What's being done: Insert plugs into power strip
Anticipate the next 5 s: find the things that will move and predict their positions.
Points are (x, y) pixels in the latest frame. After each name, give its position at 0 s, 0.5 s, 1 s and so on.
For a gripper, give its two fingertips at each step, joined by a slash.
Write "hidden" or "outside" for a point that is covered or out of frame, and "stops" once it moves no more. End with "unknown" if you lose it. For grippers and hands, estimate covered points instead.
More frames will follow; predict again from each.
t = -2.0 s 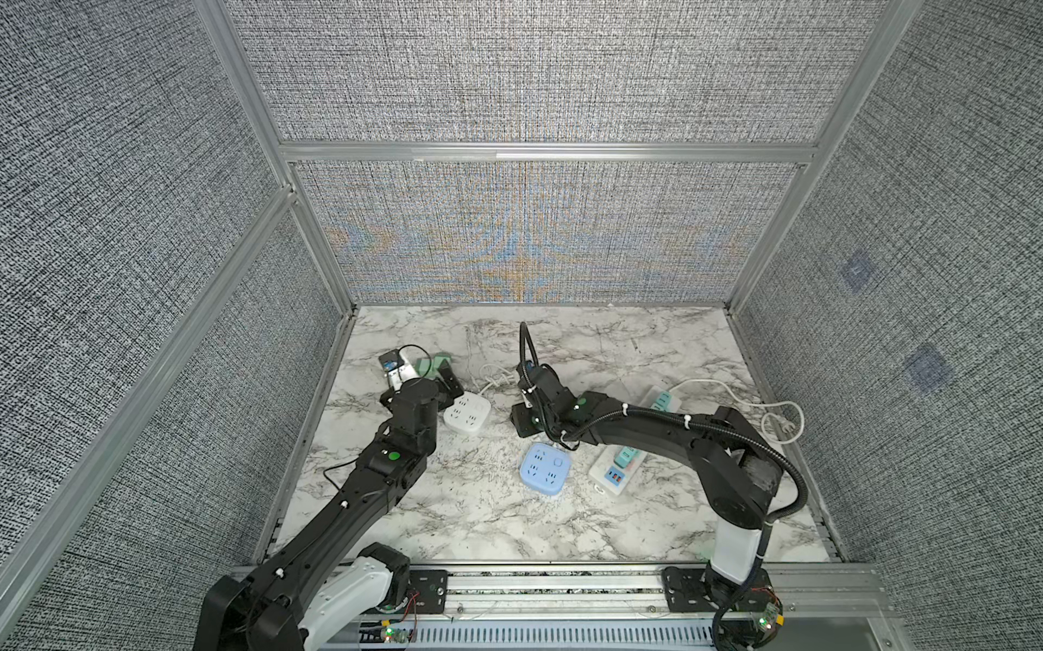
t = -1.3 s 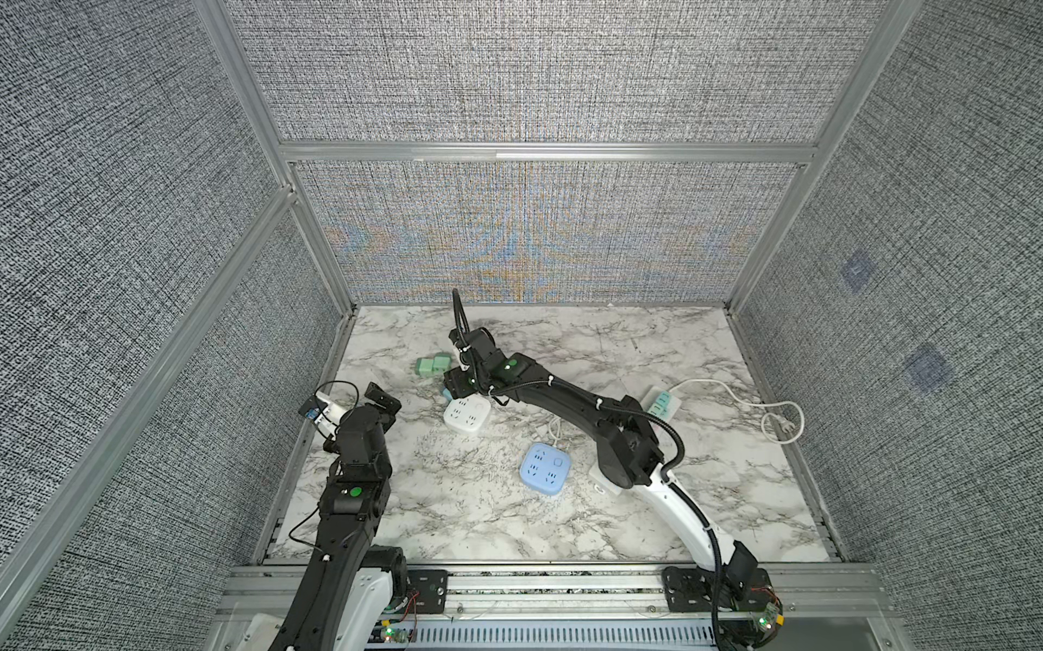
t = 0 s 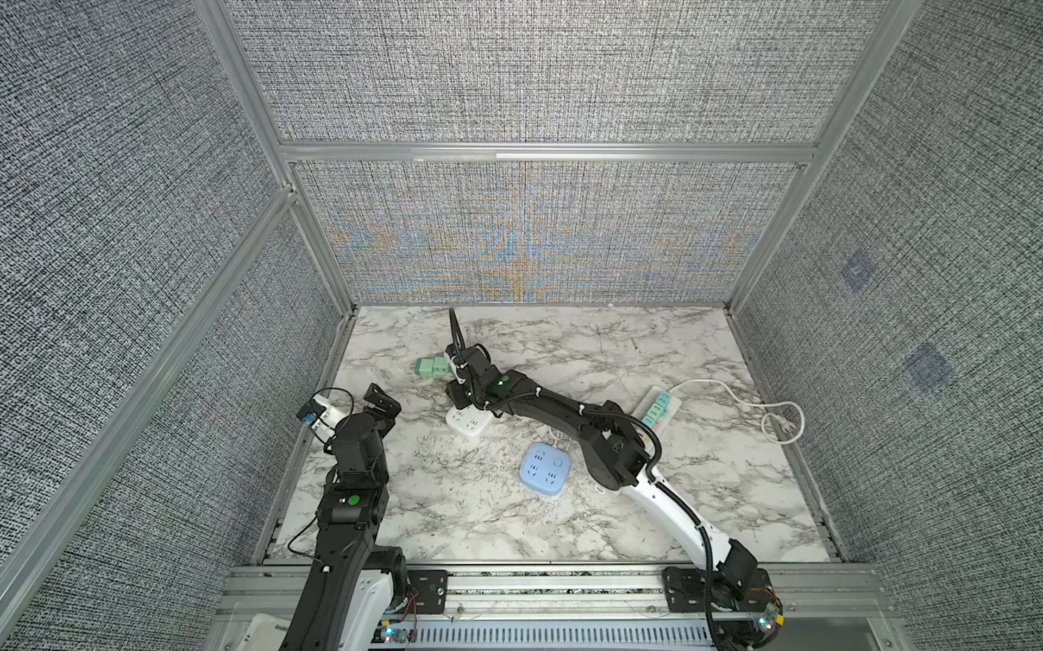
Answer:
blue square power strip: (544, 467) (544, 467) hidden (548, 465) (548, 464) (559, 448) stops
left gripper: (341, 404)/(372, 384) (341, 404)/(372, 384) (344, 403)/(374, 383) (352, 400)/(386, 381) (355, 399)/(391, 381) (355, 399)/(391, 381) (359, 396)/(397, 379) (364, 393)/(403, 378) (365, 392)/(404, 378) (365, 392)/(404, 378) (373, 390)/(413, 378)
right gripper: (453, 405)/(460, 389) (472, 408)/(479, 392) (496, 457)/(505, 444) (510, 501)/(521, 488) (512, 513)/(526, 496) (541, 509)/(548, 490) (529, 499)/(537, 480) (521, 492)/(529, 475) (505, 495)/(516, 479) (501, 497)/(513, 482) (520, 492)/(534, 480)

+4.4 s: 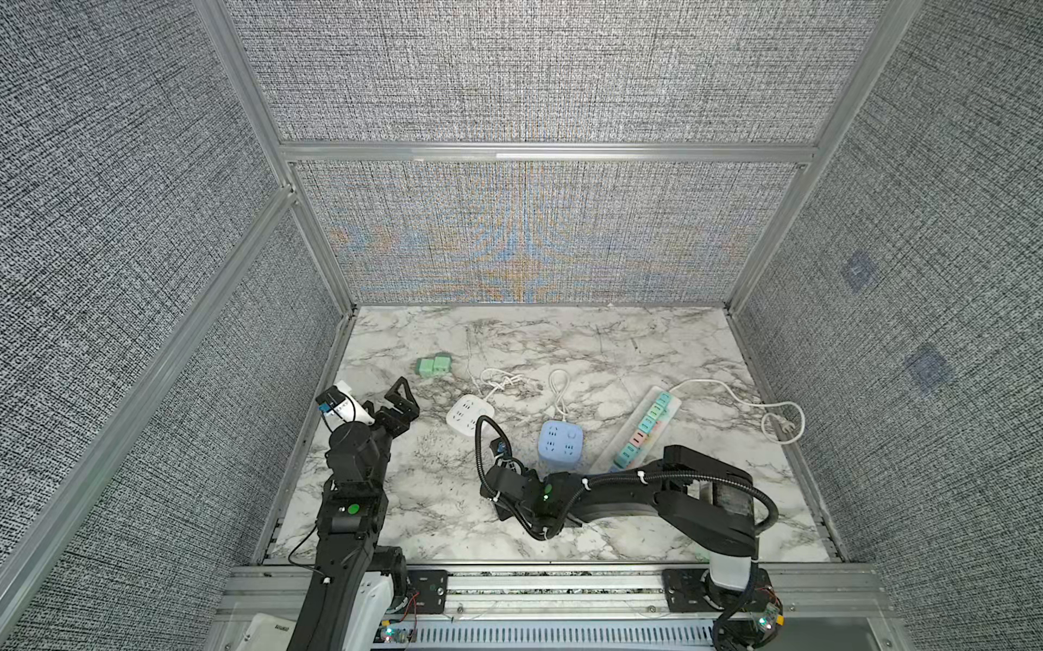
teal plug: hidden hidden (563, 452) (593, 436) (584, 431) (566, 419) (553, 410) (537, 403) (520, 397) (510, 404) hidden
left gripper: (365, 392)/(404, 378) (365, 392)/(406, 378) (429, 381)/(462, 383) (497, 383)/(524, 407) (537, 400)/(558, 439) (542, 394)/(562, 428) (550, 397)/(560, 422) (532, 393)/(544, 412) (515, 389)/(528, 402) (505, 399)/(520, 411) (526, 429)/(528, 451)
right gripper: (499, 496)/(510, 482) (515, 498)/(528, 485) (554, 460)/(572, 450) (582, 443)/(601, 431) (574, 437)/(592, 422) (560, 429)/(576, 410) (550, 420)/(566, 402) (567, 423)/(593, 399) (583, 425)/(620, 396) (630, 396)/(670, 388) (671, 427)/(680, 395)

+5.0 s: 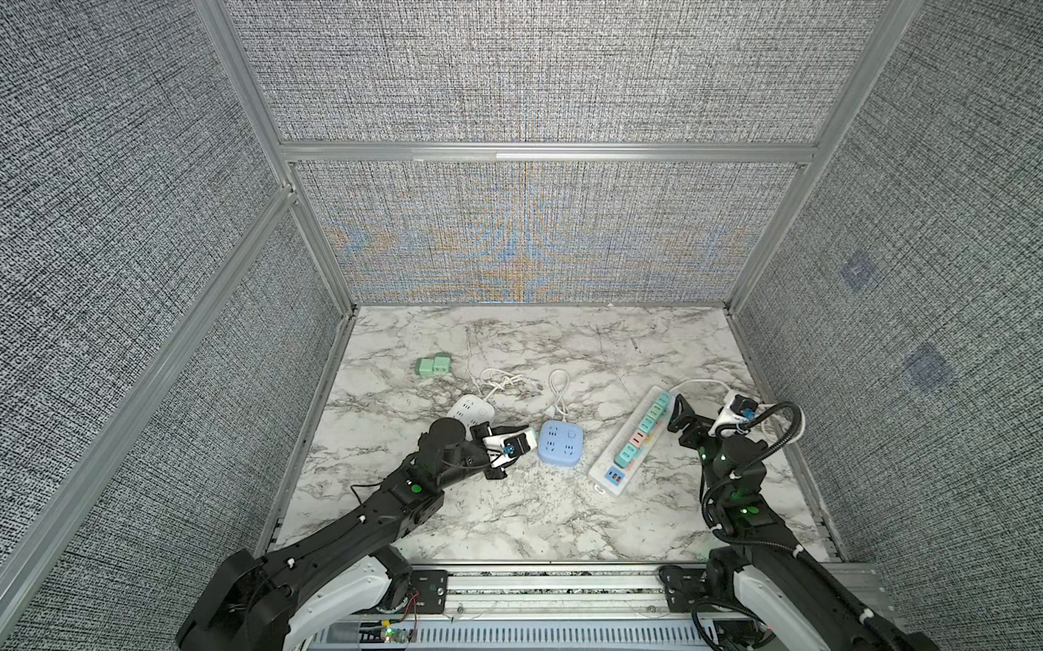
left gripper: (525, 430)/(526, 451) (546, 424)/(544, 447) (561, 425)/(556, 445) (572, 426)/(566, 444) (578, 432)/(573, 448) (580, 436)/(576, 452) (580, 435)/(577, 452) (579, 435)/(577, 452) (577, 438)/(577, 458) stops

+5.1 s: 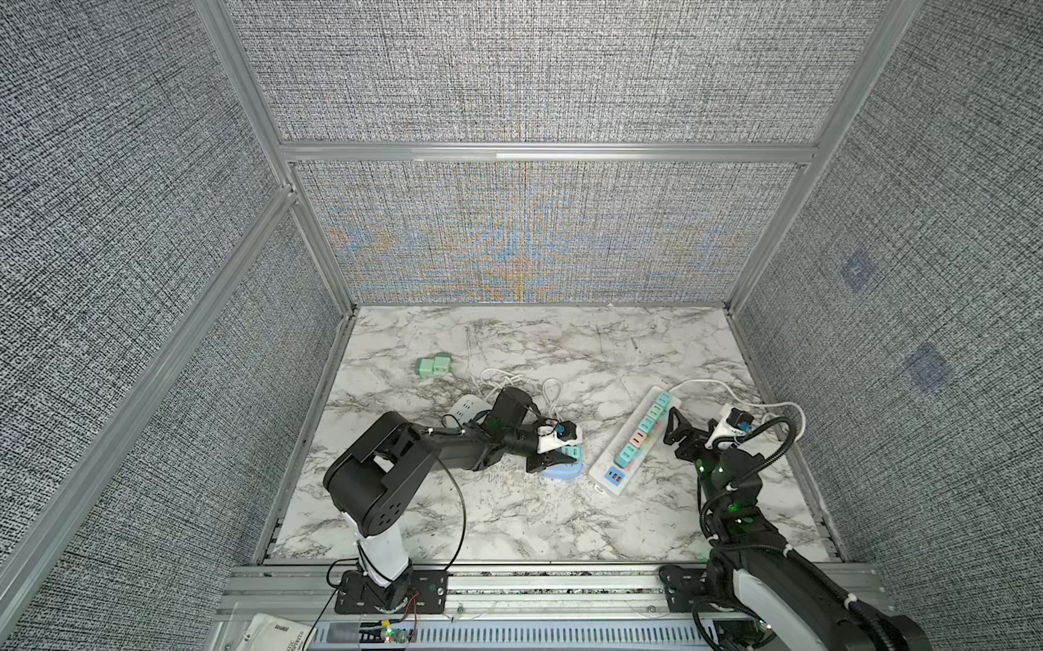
left gripper: (577, 439)/(577, 462) (543, 389)/(564, 435) (474, 363)/(509, 379) (412, 353)/(455, 349) (386, 342)/(425, 336) (429, 351)/(455, 351) (432, 362)/(457, 361) (434, 365)/(460, 365) (438, 366)/(463, 368) (455, 365)/(473, 366) (486, 418)/(504, 422)
right gripper: (665, 439)/(673, 407) (665, 439)/(673, 407) (650, 423)/(654, 390) (596, 407)/(590, 373) (547, 406)/(535, 374) (565, 433)/(552, 402) (575, 440)/(562, 407) (575, 441)/(562, 409) (577, 442)/(564, 411) (585, 446)/(572, 415) (621, 441)/(613, 407)

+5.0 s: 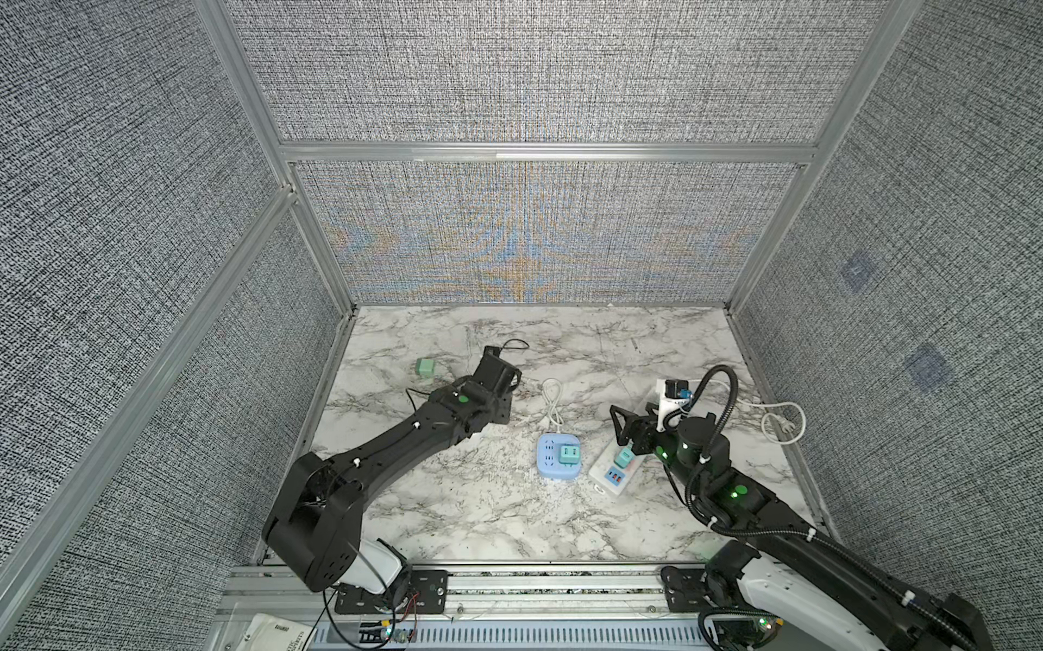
left gripper: (486, 418)/(504, 422) (521, 485)/(536, 495) (527, 494)/(542, 506) (527, 493)/(542, 504) (526, 489)/(542, 500) (525, 484)/(541, 496) (507, 435)/(533, 442) (485, 376)/(522, 376) (450, 342)/(492, 340) stops
right gripper: (621, 441)/(613, 407) (629, 456)/(621, 420) (626, 462)/(618, 427) (626, 464)/(618, 428) (627, 465)/(618, 428) (627, 465)/(618, 428) (610, 483)/(598, 446) (589, 505)/(572, 469) (559, 529)/(543, 495) (550, 527)/(538, 497) (536, 524)/(531, 496)

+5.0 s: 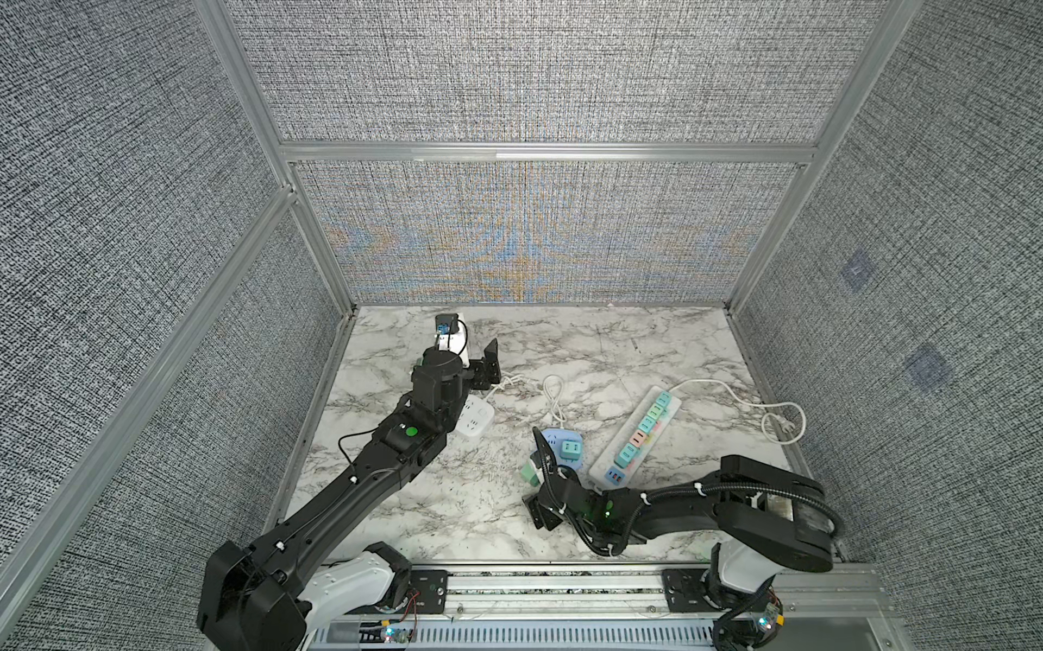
green plug: (533, 472) (533, 472) (530, 474) (528, 475) (536, 468) (544, 462) (568, 447) (580, 428) (574, 412) (567, 396) (563, 390)
left gripper: (455, 339)/(495, 339) (456, 339)/(499, 337) (455, 339)/(497, 337) (458, 339)/(499, 339) (465, 340)/(505, 342) (473, 341)/(512, 345) (492, 347)/(532, 359) (518, 356)/(550, 378) (538, 363)/(563, 390) (553, 373)/(571, 400) (558, 377)/(569, 397)
right gripper: (536, 524)/(531, 496) (525, 532)/(513, 506) (530, 522)/(520, 495) (521, 501)/(523, 480) (529, 488)/(537, 471) (536, 474)/(552, 461) (559, 456)/(578, 443) (569, 435)/(590, 419) (561, 420)/(582, 401) (557, 406)/(576, 386) (555, 401)/(571, 382)

